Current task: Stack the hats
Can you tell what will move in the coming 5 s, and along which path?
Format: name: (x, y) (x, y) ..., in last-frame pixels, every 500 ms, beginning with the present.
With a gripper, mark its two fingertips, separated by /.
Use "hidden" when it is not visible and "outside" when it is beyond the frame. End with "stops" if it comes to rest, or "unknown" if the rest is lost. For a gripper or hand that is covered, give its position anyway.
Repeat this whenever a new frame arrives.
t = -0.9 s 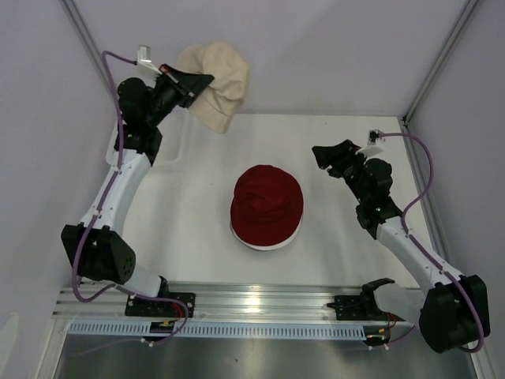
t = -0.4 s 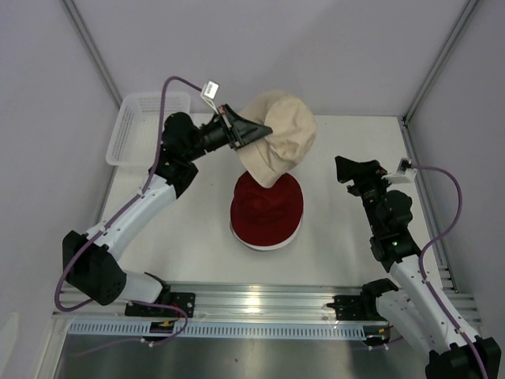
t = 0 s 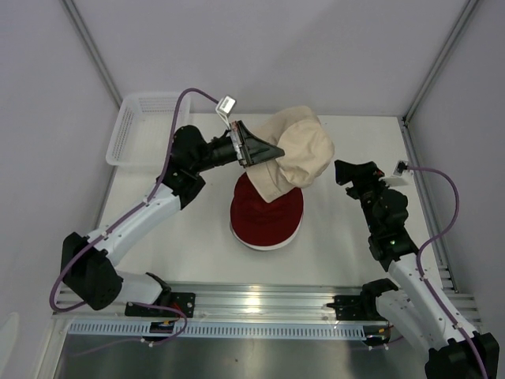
beige bucket hat: (290, 152) (285, 165) (266, 179) (266, 190) (269, 194) (271, 196) stops
robot's left gripper: (284, 151)/(284, 151) (276, 157)/(276, 157) (252, 171)/(252, 171) (237, 187)/(237, 187) (239, 191)/(239, 191) (245, 194)/(245, 194) (241, 194)/(245, 194) (201, 198)/(216, 187) (224, 200)/(234, 191) (230, 201)/(237, 191) (235, 197)/(237, 193)
robot's right gripper: (338, 160)/(351, 171) (337, 161)/(351, 171) (321, 167)/(335, 173) (305, 176)/(316, 182) (301, 180)/(308, 188) (299, 184)/(302, 191) (304, 190)/(304, 190) (306, 203)/(306, 203) stops

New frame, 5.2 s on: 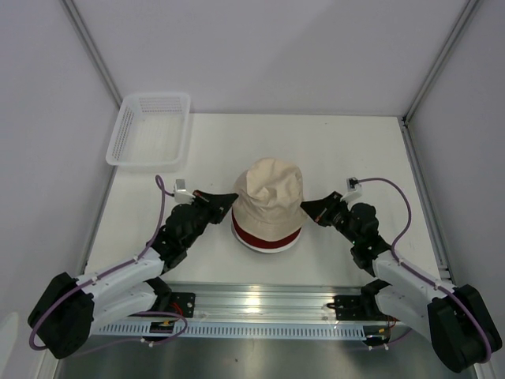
beige bucket hat: (269, 200) (268, 201) (270, 204) (269, 201) (264, 194) (261, 184) (258, 175) stops
dark red bucket hat: (267, 209) (268, 209) (270, 212) (270, 207) (266, 200) (263, 190) (260, 181) stops
white bucket hat: (267, 214) (268, 214) (270, 216) (270, 211) (266, 204) (263, 194) (260, 185) stops
robot's left gripper: (236, 194)/(236, 194) (235, 200)/(235, 200) (238, 212)/(238, 212) (237, 209)/(237, 209) (231, 201)/(231, 201) (228, 188)/(228, 188) (223, 185)/(227, 184) (189, 186)/(214, 177) (174, 185)/(195, 172) stops
robot's right gripper: (301, 203)/(301, 203) (302, 203)/(302, 203) (300, 202)/(300, 202) (299, 196)/(299, 196) (298, 189)/(298, 189) (292, 177)/(292, 177) (290, 167)/(294, 167) (299, 155)/(322, 158) (315, 149)/(342, 152) (319, 149)/(345, 152) (322, 147)/(349, 150)

